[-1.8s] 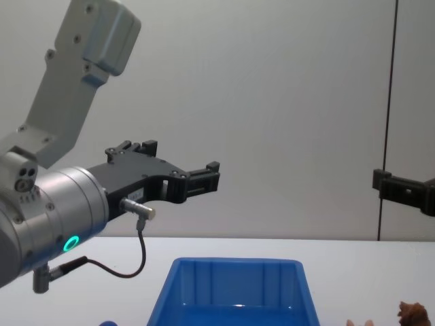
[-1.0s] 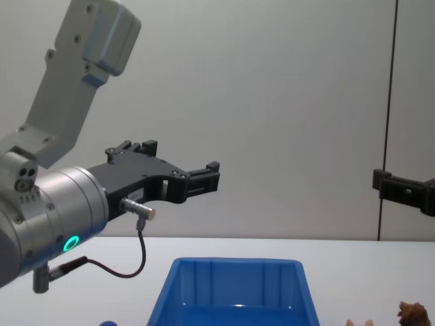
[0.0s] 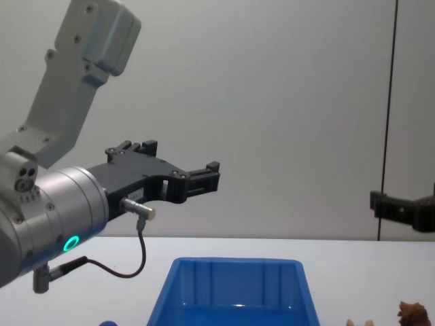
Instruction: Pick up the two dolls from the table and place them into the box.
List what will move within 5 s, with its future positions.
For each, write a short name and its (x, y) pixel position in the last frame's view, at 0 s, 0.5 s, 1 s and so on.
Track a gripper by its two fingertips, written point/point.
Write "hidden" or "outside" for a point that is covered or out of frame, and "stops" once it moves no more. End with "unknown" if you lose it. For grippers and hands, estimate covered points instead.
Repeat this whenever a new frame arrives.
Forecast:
brown toy lion: (419, 325) (419, 325) (419, 325) (419, 325) (419, 325) (418, 325) (396, 292) (363, 243) (308, 242) (264, 295) (254, 323)
right gripper: (374, 201)/(434, 192) (387, 244)/(434, 233) (402, 283)/(434, 270) (410, 322)/(434, 307) outside outside outside (343, 244)/(364, 240) (301, 255)/(325, 248) (256, 271)/(296, 258) (266, 274)/(320, 258)

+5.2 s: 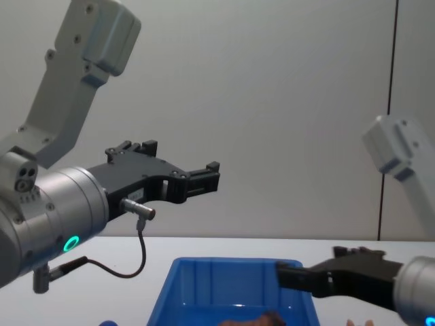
pink toy pig: (370, 325) (370, 325) hidden (370, 325) (371, 325) (370, 307) (337, 255) (284, 245) hidden hidden hidden
left gripper: (152, 150)/(215, 173) (152, 150)/(215, 173) (152, 150)/(215, 173) (152, 150)/(215, 173) (152, 150)/(215, 173) (152, 150)/(215, 173) (152, 150)/(215, 173) (152, 150)/(215, 173) (152, 150)/(215, 173) (152, 150)/(215, 173) (145, 163)/(208, 185)
right gripper: (280, 272)/(338, 256) (329, 290)/(393, 274) (346, 321)/(413, 306) outside outside (360, 314)/(388, 312) (328, 265)/(353, 257) (271, 256)/(301, 248) (244, 265)/(298, 254) (283, 259)/(345, 249) (329, 258)/(392, 250)

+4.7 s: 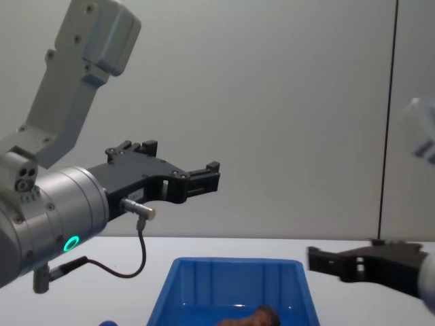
rounded blue toy: (109, 325) (109, 325) (109, 325) (109, 325) (109, 325) (109, 325) hidden hidden (109, 325) (112, 314) (131, 281)
left gripper: (152, 150)/(215, 173) (140, 171)/(204, 193) (129, 193)/(193, 213) (103, 228)/(168, 246) (81, 257)/(147, 275) (74, 283)/(137, 300) (78, 301)/(139, 316) (82, 317)/(140, 323) (89, 325)/(129, 325) (101, 310)/(117, 312) (121, 270)/(137, 276)
right gripper: (312, 258)/(376, 249) (340, 258)/(403, 250) (368, 259)/(430, 251) (377, 259)/(434, 251) stops

